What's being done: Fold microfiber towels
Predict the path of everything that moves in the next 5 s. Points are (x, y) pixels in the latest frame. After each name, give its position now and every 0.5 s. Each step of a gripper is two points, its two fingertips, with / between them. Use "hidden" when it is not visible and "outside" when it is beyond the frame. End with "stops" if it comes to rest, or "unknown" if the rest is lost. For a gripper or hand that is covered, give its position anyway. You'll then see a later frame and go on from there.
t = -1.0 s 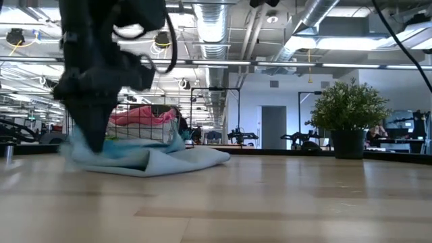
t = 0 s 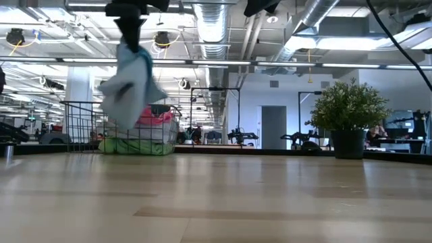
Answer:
light blue microfiber towel: (130, 86) (146, 81) (143, 92) (135, 100) (126, 109) (107, 129) (102, 134) stops
robot's left gripper: (133, 55)/(133, 55) (153, 37)/(153, 37) (131, 72)/(131, 72) (124, 82)/(125, 84) (129, 69)/(130, 72) (140, 93)/(142, 96) (109, 101)/(113, 104) (120, 122)/(124, 124) (130, 76)/(134, 76) (112, 7)/(112, 7) outside
robot's right gripper: (251, 4)/(247, 16) (246, 2)/(242, 14) (244, 2)/(241, 14) (243, 6)/(241, 17) (244, 2)/(242, 13) outside/(242, 9) outside/(241, 7) outside/(241, 7) outside outside outside

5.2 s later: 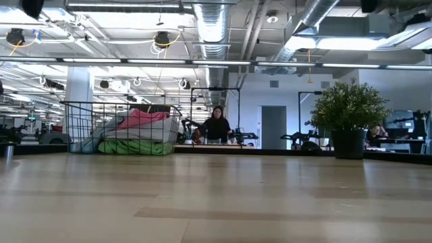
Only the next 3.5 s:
robot's left gripper: outside (99, 29)/(99, 29) (119, 65)/(119, 65) (121, 69)/(121, 69) stops
robot's right gripper: outside outside (350, 6)/(350, 7) (344, 32)/(343, 32) (337, 55)/(336, 57) (338, 58)/(336, 60) stops

